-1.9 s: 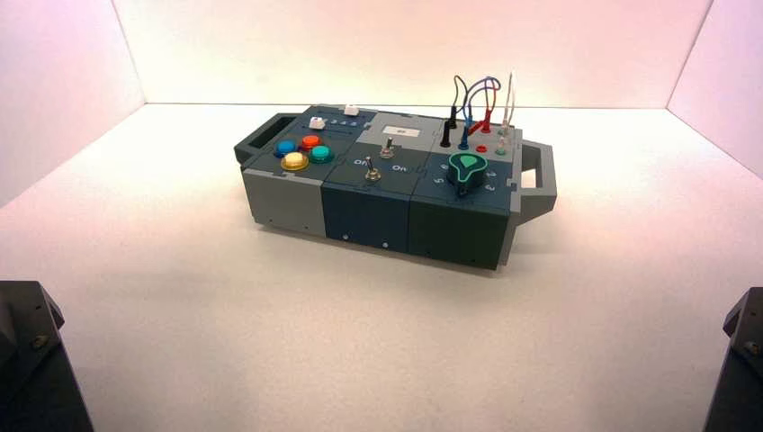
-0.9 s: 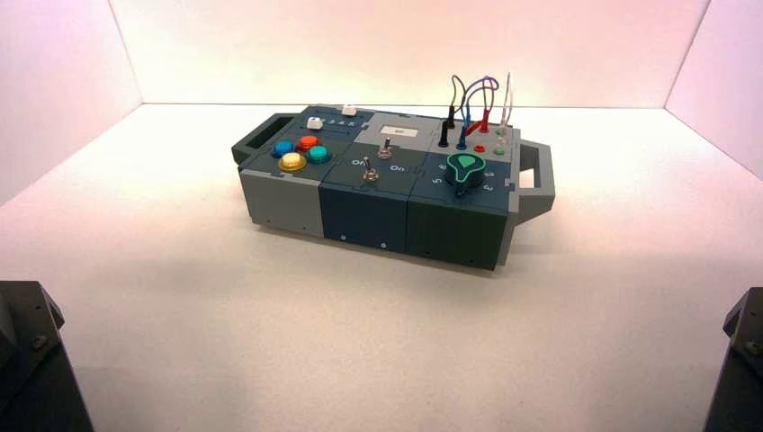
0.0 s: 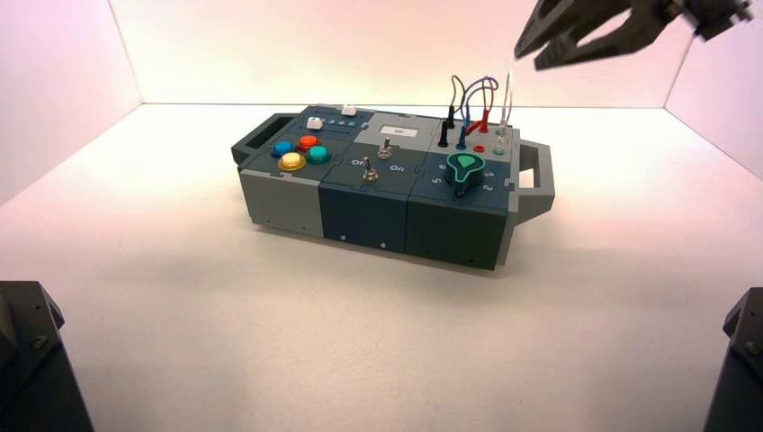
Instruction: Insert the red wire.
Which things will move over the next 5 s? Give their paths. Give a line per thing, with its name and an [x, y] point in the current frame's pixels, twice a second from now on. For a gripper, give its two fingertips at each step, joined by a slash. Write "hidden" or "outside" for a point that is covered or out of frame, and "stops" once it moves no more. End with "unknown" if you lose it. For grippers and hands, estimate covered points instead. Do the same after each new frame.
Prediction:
robot's right gripper: [519, 23]/[572, 63] [484, 46]/[554, 88] [469, 65]/[538, 102] [461, 83]/[529, 113] [459, 90]/[527, 116] [451, 93]/[518, 116] [451, 104]/[518, 124] [456, 104]/[523, 123] [452, 109]/[518, 126] stops

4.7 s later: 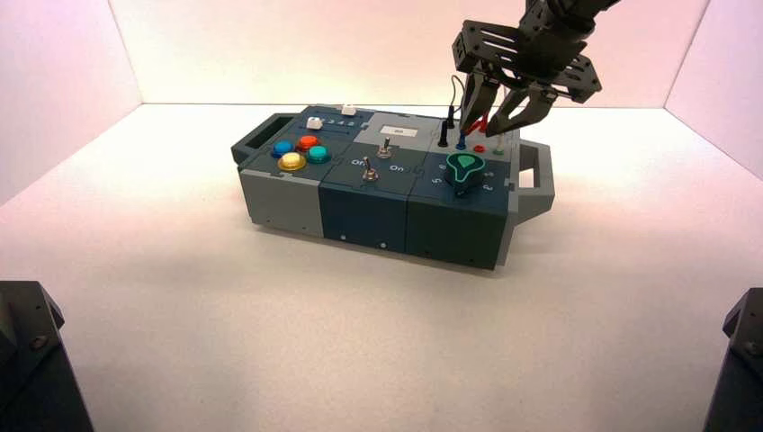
robot's right gripper: [447, 111]/[511, 127] [451, 105]/[512, 120] [450, 107]/[508, 121] [453, 106]/[509, 119] [454, 107]/[509, 120] [455, 107]/[509, 119] [455, 106]/[509, 119] [460, 104]/[515, 117] [462, 103]/[514, 115] [460, 112]/[512, 123] [459, 112]/[508, 123]

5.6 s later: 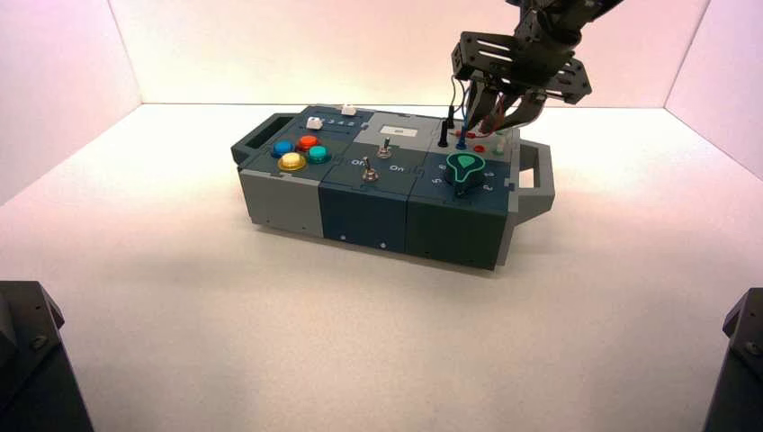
robot's right gripper: [456, 114]/[504, 124] [455, 118]/[502, 128] [456, 119]/[500, 128] [455, 120]/[498, 129] [453, 124]/[493, 132] [462, 126]/[477, 129] [466, 127]/[472, 128] [466, 128]/[470, 128] [468, 125]/[472, 126] [471, 111]/[474, 111] [487, 114]/[490, 113]

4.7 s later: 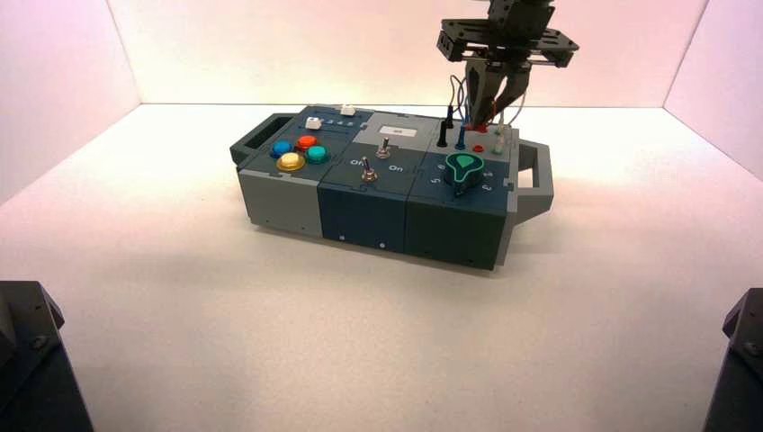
robot's right gripper: [477, 114]/[480, 114] [490, 112]/[493, 112] [491, 128]/[494, 128] [489, 129]/[492, 129] [492, 125]/[495, 125] [492, 123]/[495, 123] [489, 131]/[492, 131] [485, 127]/[488, 127] [478, 126]/[481, 126] [476, 127]/[479, 127] [479, 121]/[479, 121]

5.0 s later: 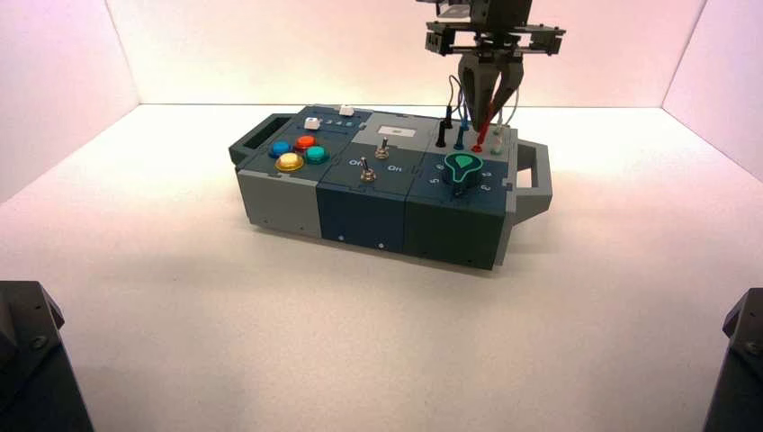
robot's right gripper: [479, 121]/[479, 121] [480, 122]/[480, 122] [475, 119]/[475, 119] [470, 114]/[472, 113] [457, 121]/[482, 119] [452, 115]/[481, 113] [453, 114]/[487, 110] [453, 107]/[488, 103] [456, 94]/[492, 91] [449, 96]/[500, 91] [451, 86]/[503, 81]

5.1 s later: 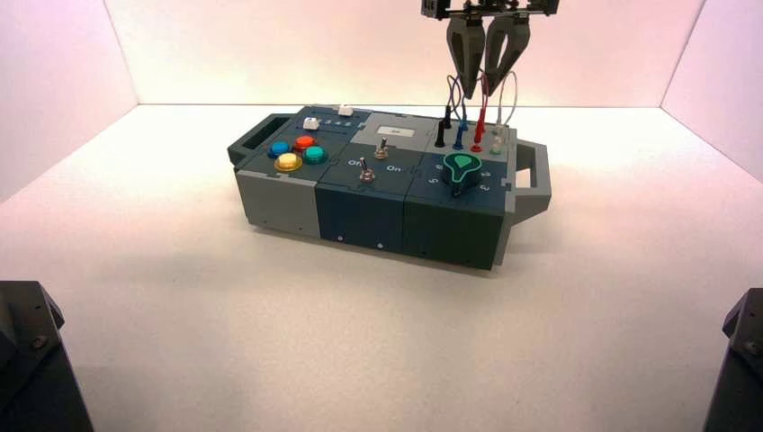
robot's right gripper: [449, 86]/[502, 81] [454, 91]/[507, 86] [460, 95]/[511, 90] [458, 99]/[508, 94] [460, 105]/[505, 99] [459, 110]/[503, 105] [460, 113]/[500, 108] [459, 118]/[498, 114] [472, 116]/[483, 115] [473, 125]/[482, 124] [473, 130]/[482, 129]

